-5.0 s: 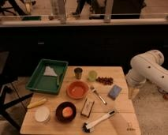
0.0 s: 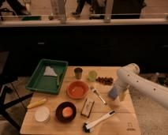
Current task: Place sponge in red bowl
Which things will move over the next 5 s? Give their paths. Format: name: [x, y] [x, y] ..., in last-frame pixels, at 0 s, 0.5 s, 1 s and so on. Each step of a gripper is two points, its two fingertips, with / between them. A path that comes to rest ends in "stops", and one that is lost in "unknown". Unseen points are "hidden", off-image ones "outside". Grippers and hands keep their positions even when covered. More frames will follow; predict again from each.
robot's right gripper: [121, 100]/[112, 86] [120, 101]/[112, 87] [121, 102]/[112, 88] [121, 103]/[112, 89] [121, 104]/[112, 90] [121, 104]/[112, 91] [120, 102]/[114, 93] [118, 98]/[116, 96] [118, 98]/[117, 97] [118, 97]/[117, 96] [117, 96]/[116, 95]

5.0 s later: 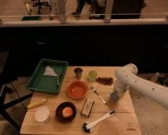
blue sponge: [115, 95] [112, 94] [108, 93] [105, 92] [101, 91] [98, 89] [94, 88] [91, 87] [87, 86] [84, 85] [80, 84]
robot's right gripper: [117, 96]/[116, 95] [115, 94]/[114, 93] [111, 94]/[110, 93] [107, 93]/[106, 92] [102, 93]/[101, 92] [98, 92]/[97, 91] [92, 91]/[92, 90] [89, 89]/[88, 88] [86, 87]/[85, 86] [83, 85]/[83, 84] [83, 84]/[82, 83]

